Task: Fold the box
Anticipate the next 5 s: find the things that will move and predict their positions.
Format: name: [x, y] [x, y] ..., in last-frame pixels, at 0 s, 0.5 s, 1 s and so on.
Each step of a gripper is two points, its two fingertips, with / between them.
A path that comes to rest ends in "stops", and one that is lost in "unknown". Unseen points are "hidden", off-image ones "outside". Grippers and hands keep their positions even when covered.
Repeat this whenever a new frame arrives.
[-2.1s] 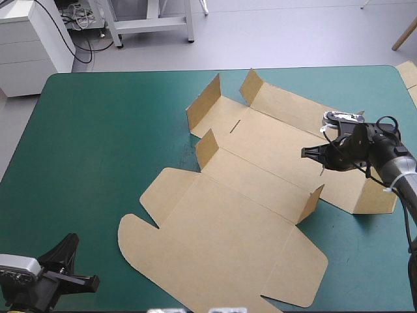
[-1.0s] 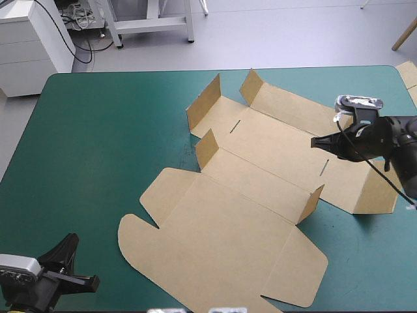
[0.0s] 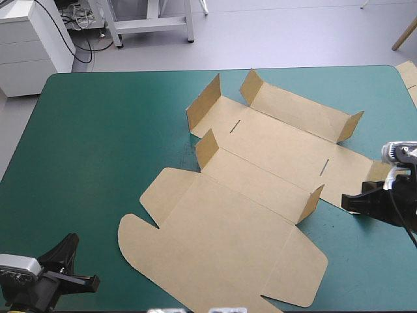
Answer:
brown cardboard box: [255, 194] [255, 194] [255, 194] [255, 194] [256, 195] [256, 196] [242, 200] [229, 203] [218, 207] [215, 210] [215, 205]
right gripper: [364, 185]/[404, 190] [339, 196]/[380, 205] [316, 203]/[357, 216] [299, 191]/[336, 209] [291, 198]/[321, 212] [305, 207]/[311, 209] [290, 188]/[294, 188] [271, 169]/[274, 167] [240, 154]/[241, 151] [218, 156]/[218, 152] [215, 152]/[214, 145]

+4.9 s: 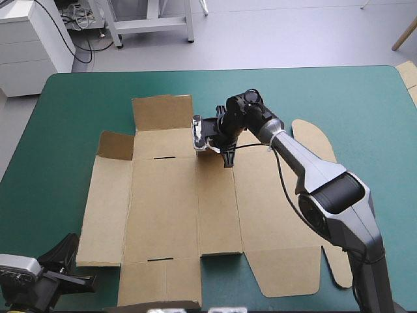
left gripper: [71, 234]/[76, 235] [71, 234]/[76, 235] [71, 233]/[76, 234] [57, 207]/[78, 207] [43, 180]/[79, 180] [39, 168]/[83, 168] [50, 178]/[89, 178] [61, 181]/[85, 190] [79, 199]/[94, 208] [101, 216]/[117, 222] [110, 223]/[125, 228]
right gripper: [214, 152]/[214, 148] [217, 152]/[212, 132] [218, 112]/[241, 96] [255, 136]/[281, 123] [292, 160]/[321, 149] [321, 183]/[354, 174] [338, 204]/[376, 196] [344, 212]/[384, 204] stops

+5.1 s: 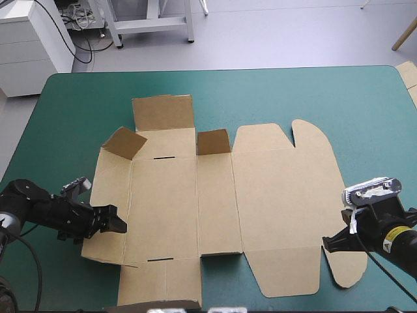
brown cardboard box: [217, 204] [219, 204] [219, 194] [224, 198] [221, 211] [222, 217] [223, 223] [229, 226] [226, 226] stops
left gripper: [111, 224]/[126, 229] [113, 224]/[120, 227] [112, 190]/[117, 193] [136, 142]/[139, 145] [177, 131]/[178, 135] [188, 134]/[188, 139] [184, 148]/[184, 152] [189, 160]/[189, 164] [187, 160]/[187, 165] [185, 159]/[185, 164] [185, 157]/[185, 162]
right gripper: [345, 212]/[384, 204] [345, 212]/[384, 204] [344, 212]/[384, 205] [340, 214]/[380, 206] [337, 215]/[378, 206] [336, 215]/[377, 206] [336, 215]/[377, 207] [328, 221]/[370, 212] [315, 197]/[359, 195] [312, 162]/[355, 163] [307, 133]/[349, 134]

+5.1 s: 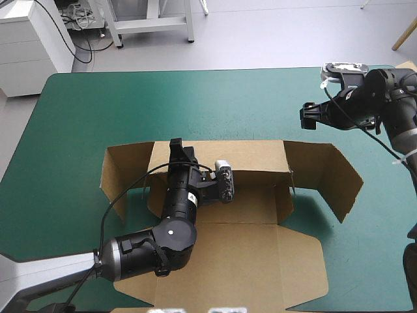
brown cardboard box: [226, 223] [220, 224] [217, 225] [216, 226] [216, 226] [218, 226] [221, 224] [223, 222] [230, 214] [230, 186] [228, 178]
left gripper: [184, 156]/[184, 161] [184, 156]/[184, 161] [185, 156]/[185, 161] [185, 156]/[185, 161] [186, 156]/[186, 161] [187, 157]/[187, 161] [188, 153]/[188, 165] [189, 147]/[188, 171] [189, 142]/[188, 176] [189, 143]/[188, 177] [189, 140]/[188, 172]
right gripper: [306, 127]/[347, 127] [319, 160]/[358, 160] [309, 183]/[336, 182] [284, 200]/[293, 199] [267, 203]/[272, 201] [263, 199]/[283, 192] [266, 190]/[289, 182] [271, 177]/[286, 172] [277, 158]/[285, 156] [281, 125]/[286, 125] [279, 118]/[284, 118]

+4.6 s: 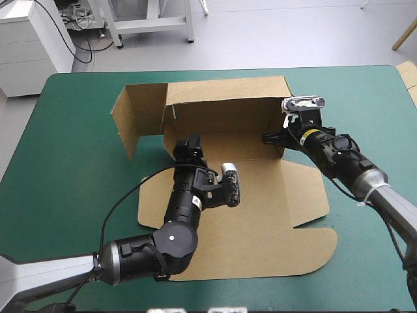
brown cardboard box: [227, 180] [228, 178] [228, 178] [229, 179] [228, 188] [230, 202] [235, 215] [237, 212] stops
left gripper: [190, 143]/[188, 177] [188, 139]/[188, 171] [78, 98]/[109, 116] [55, 121]/[56, 143] [58, 126]/[59, 148] [60, 129]/[62, 152] [60, 128]/[63, 151] [60, 127]/[63, 150] stops
right gripper: [280, 120]/[285, 119] [279, 118]/[284, 117] [279, 118]/[284, 117] [279, 118]/[284, 117] [281, 118]/[286, 118] [282, 129]/[287, 129] [279, 147]/[285, 147] [273, 133]/[284, 132] [271, 116]/[297, 114] [269, 104]/[308, 101] [267, 121]/[304, 118]

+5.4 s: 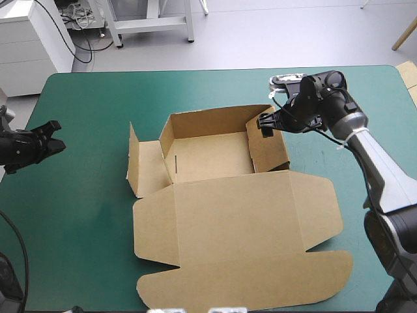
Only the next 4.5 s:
brown cardboard box: [238, 213] [238, 213] [238, 213] [238, 213] [235, 204] [228, 182] [222, 175] [212, 168] [211, 161] [218, 155]
left gripper: [61, 125]/[66, 147] [61, 125]/[66, 147] [61, 125]/[66, 147] [61, 126]/[67, 148] [63, 129]/[68, 149] [63, 131]/[68, 151] [69, 140]/[71, 152] [73, 146]/[74, 153] [86, 137]/[87, 143] [107, 123]/[108, 128]
right gripper: [266, 136]/[300, 132] [262, 147]/[297, 144] [259, 151]/[294, 148] [263, 146]/[285, 143] [277, 135]/[282, 133] [291, 113]/[296, 112] [295, 105]/[300, 103] [288, 98]/[293, 96] [282, 91]/[288, 90] [278, 87]/[284, 86]

